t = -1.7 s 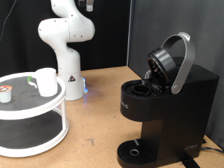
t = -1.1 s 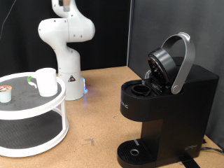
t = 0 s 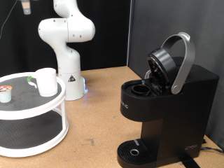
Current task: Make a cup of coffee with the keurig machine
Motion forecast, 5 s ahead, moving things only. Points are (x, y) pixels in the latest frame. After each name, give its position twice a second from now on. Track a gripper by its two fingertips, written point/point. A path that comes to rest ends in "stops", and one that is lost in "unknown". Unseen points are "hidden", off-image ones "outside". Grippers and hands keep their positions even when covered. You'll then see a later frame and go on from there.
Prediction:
white robot gripper: (27, 14)/(27, 8) (22, 25)/(23, 18) (17, 35)/(19, 28) (14, 50)/(16, 42) (11, 64)/(13, 55) (6, 79)/(8, 69) (6, 88)/(8, 78) (5, 93)/(7, 84) (4, 95)/(6, 85) (3, 95)/(6, 87) (4, 94)/(6, 88)

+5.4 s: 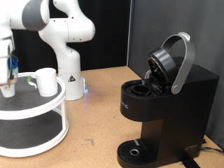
white coffee pod with orange rim: (7, 89) (13, 76) (39, 66) (56, 61) (73, 56) (90, 52) (105, 47) (116, 48) (121, 48) (129, 58) (136, 70)
white robot gripper: (6, 90)/(8, 84) (12, 74)/(13, 70) (37, 66)/(36, 62) (54, 61)/(53, 57) (71, 56)/(69, 53) (88, 52)/(85, 49) (104, 46)/(99, 43) (116, 46)/(110, 45) (121, 46)/(114, 44) (130, 55)/(123, 54) (138, 68)/(131, 66)

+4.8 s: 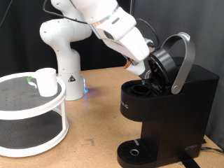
white coffee pod with orange rim: (135, 65) (136, 76) (136, 82) (138, 84) (139, 84) (140, 84) (140, 84) (140, 84) (140, 84) (140, 85) (141, 86)
white robot gripper: (137, 63)/(130, 62) (138, 74)/(132, 72) (139, 80)/(132, 77) (140, 82)/(133, 79) (141, 89)/(135, 83) (147, 95)/(130, 82) (151, 86)/(130, 75) (149, 72)/(128, 63) (147, 73)/(126, 63) (147, 80)/(127, 68) (149, 84)/(130, 71)

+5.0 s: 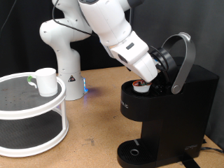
white robot gripper: (149, 84)/(130, 71) (154, 77)/(134, 69) (142, 72)/(125, 65) (140, 52)/(125, 48) (138, 31)/(125, 31) (142, 14)/(128, 17) (166, 13)/(149, 13) (187, 12)/(167, 10) (194, 12)/(172, 10) (206, 13)/(183, 12) (216, 17)/(193, 15)

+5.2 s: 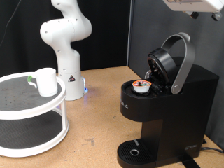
black Keurig lid with silver handle: (170, 63) (170, 63) (170, 63) (170, 63) (167, 63) (160, 66) (156, 72) (152, 78) (150, 81) stops
white robot gripper: (218, 19)/(196, 17) (210, 24)/(194, 23) (201, 29)/(192, 29) (192, 33)/(189, 33) (182, 33)/(178, 33) (164, 37)/(160, 37) (149, 53)/(145, 52) (134, 69)/(131, 68) (127, 80)/(123, 78) (125, 87)/(121, 85) (124, 80)/(120, 78)

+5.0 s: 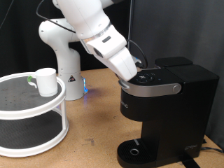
white robot gripper: (124, 80)/(120, 78) (128, 64)/(125, 62) (133, 59)/(129, 58) (118, 55)/(115, 54) (103, 52)/(101, 50) (89, 48)/(87, 46) (76, 42)/(75, 41) (64, 37)/(63, 36) (51, 32)/(50, 31) (35, 29)/(34, 28) (29, 28)/(28, 27)

